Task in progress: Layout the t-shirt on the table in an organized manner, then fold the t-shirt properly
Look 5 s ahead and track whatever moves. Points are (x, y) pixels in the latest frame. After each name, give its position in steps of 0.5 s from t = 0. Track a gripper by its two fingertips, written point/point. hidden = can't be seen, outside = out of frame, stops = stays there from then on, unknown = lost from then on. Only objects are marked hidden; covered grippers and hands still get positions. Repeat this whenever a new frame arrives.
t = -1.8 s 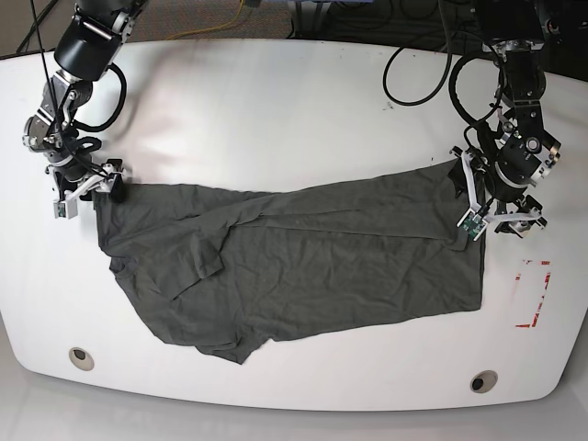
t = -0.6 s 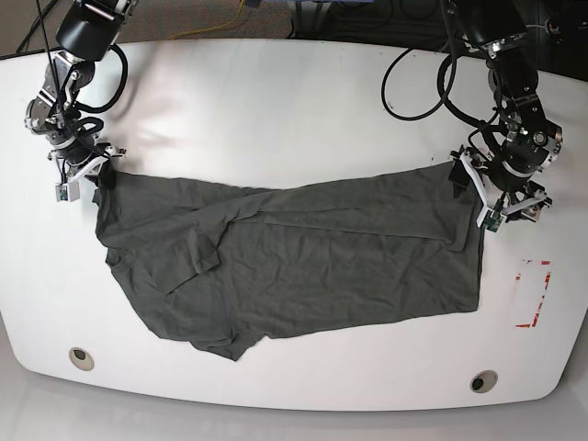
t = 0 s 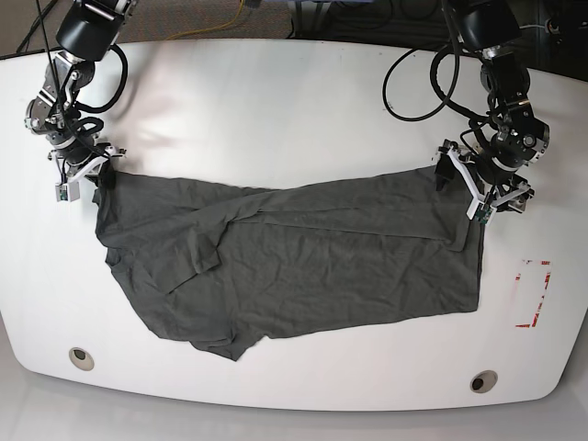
dark grey t-shirt: (289, 255) (289, 255) (289, 255) (289, 255) (290, 254) (292, 245) (292, 217) (289, 174) (288, 165) (288, 158) (288, 160)
robot's left gripper: (483, 213)/(441, 195) (480, 212)/(438, 195) (494, 216)/(452, 201) (493, 210)/(453, 197) (481, 206)/(456, 199) (470, 196)/(467, 195) (474, 166)/(471, 165) (478, 129)/(474, 127) (476, 112)/(473, 110) (503, 125)/(468, 107) (515, 142)/(478, 122)
robot's right gripper: (109, 185)/(107, 185) (109, 185)/(107, 185) (109, 185)/(107, 185) (109, 185)/(107, 185) (109, 185)/(107, 185) (109, 181)/(107, 181) (112, 146)/(110, 146) (97, 97)/(95, 98) (96, 76)/(94, 76) stops

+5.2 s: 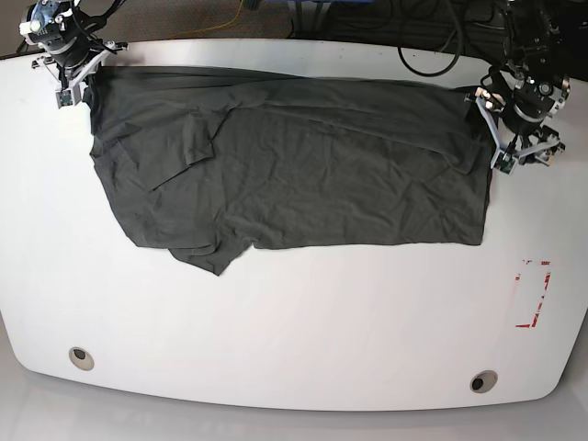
robot's left gripper: (515, 165)/(477, 146) (506, 199)/(467, 178) (505, 210)/(466, 188) (514, 205)/(475, 186) (512, 206)/(472, 188) (512, 210)/(472, 192) (512, 217)/(472, 199) stops
robot's right gripper: (95, 83)/(93, 83) (95, 83)/(93, 83) (94, 86)/(92, 86) (99, 87)/(97, 87) (109, 83)/(88, 85) (103, 94)/(53, 99) (126, 144)/(76, 152) (207, 144)/(207, 144) (275, 100)/(274, 102) (273, 86)/(272, 87) (275, 87)/(273, 88)

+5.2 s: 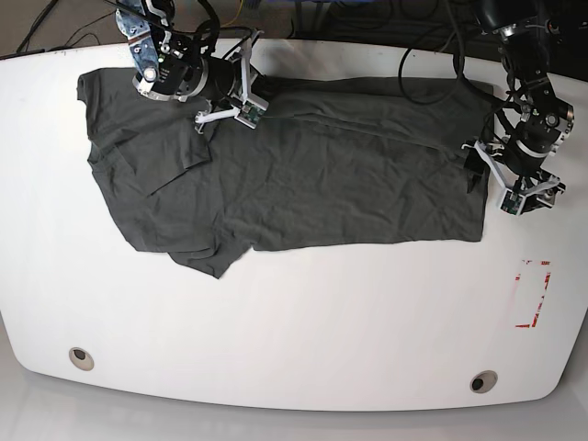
robot's left gripper: (513, 215)/(473, 197) (513, 215)/(473, 197) (513, 216)/(473, 199) (475, 236)/(436, 212) (467, 246)/(427, 224) (475, 262)/(436, 244) (481, 264)/(433, 242) (486, 263)/(438, 241) (486, 263)/(439, 241) (509, 267)/(460, 250) (513, 271)/(464, 258)
robot's right gripper: (272, 95)/(271, 97) (258, 144)/(257, 146) (250, 180)/(248, 182) (224, 171)/(222, 172) (156, 206)/(140, 212) (125, 245)/(102, 247) (122, 268)/(95, 264) (137, 246)/(108, 240) (152, 244)/(126, 240) (144, 238)/(135, 237) (142, 236)/(139, 235)

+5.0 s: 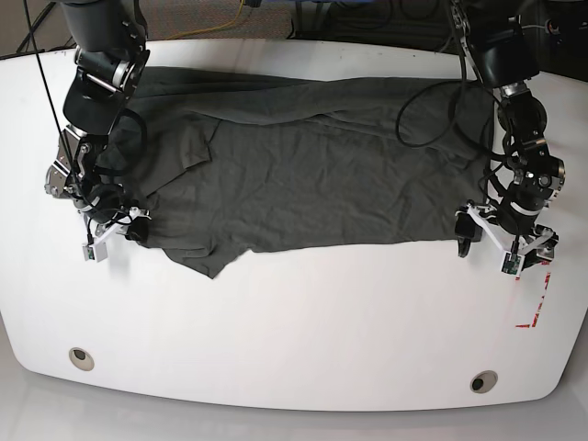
robot's left gripper: (513, 272)/(464, 258) (504, 254)/(456, 243) (496, 240)/(451, 231) (495, 241)/(449, 232) (479, 237)/(463, 234) (473, 237)/(471, 236) (480, 259)/(478, 258) (497, 257)/(459, 249) (495, 260)/(449, 253) (485, 259)/(440, 249) (476, 249)/(433, 239)
robot's right gripper: (142, 236)/(139, 235) (142, 236)/(139, 235) (142, 236)/(139, 235) (142, 232)/(139, 232) (142, 230)/(139, 229) (142, 229)/(139, 229) (128, 229)/(125, 230) stops

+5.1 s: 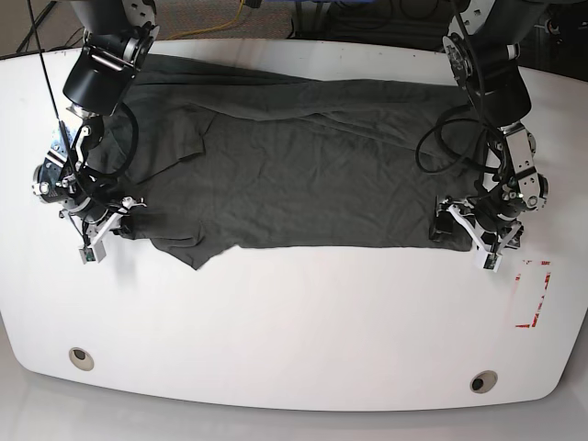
dark grey t-shirt: (280, 161) (280, 161) (280, 161) (280, 161) (280, 161) (280, 157) (281, 151) (280, 140) (278, 123) (279, 114) (280, 115)
robot's left gripper: (476, 249)/(433, 239) (468, 250)/(424, 239) (462, 249)/(425, 239) (444, 244)/(440, 243) (445, 243)/(443, 243) (450, 248)/(447, 248) (463, 243)/(461, 243) (474, 217)/(472, 216) (470, 171)/(468, 170) (491, 162)/(461, 147) (504, 172)/(465, 149)
robot's right gripper: (128, 232)/(125, 232) (128, 232)/(125, 232) (128, 232)/(125, 232) (128, 232)/(125, 232) (128, 232)/(125, 232) (114, 234)/(110, 235) (111, 215)/(107, 215) (106, 184)/(103, 185) (111, 145)/(108, 146) (137, 118)/(101, 129) (114, 145)/(68, 154)

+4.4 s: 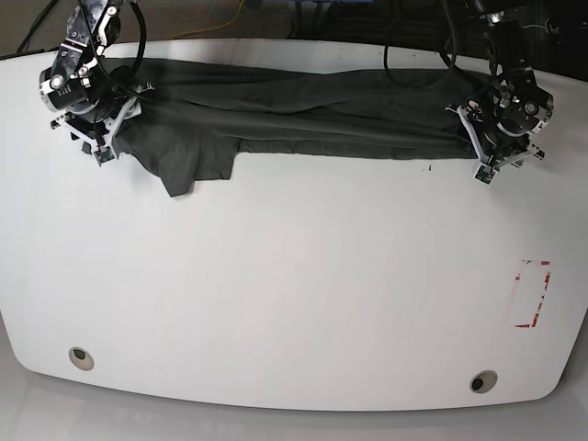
dark grey t-shirt: (278, 114) (280, 115) (282, 116) (282, 116) (282, 116) (282, 116) (282, 116) (285, 117) (292, 119) (297, 119) (296, 115)
robot's left gripper: (483, 158)/(465, 149) (501, 168)/(461, 146) (521, 224)/(479, 202) (503, 220)/(461, 194) (534, 196)/(490, 179) (512, 195)/(471, 182) (501, 187)/(461, 176) (486, 185)/(464, 179) (482, 183)/(480, 183) (481, 188)/(479, 187) (488, 142)/(486, 141)
robot's right gripper: (131, 121)/(107, 128) (119, 135)/(74, 145) (120, 185)/(73, 192) (141, 195)/(95, 202) (154, 179)/(108, 189) (155, 175)/(109, 185) stops

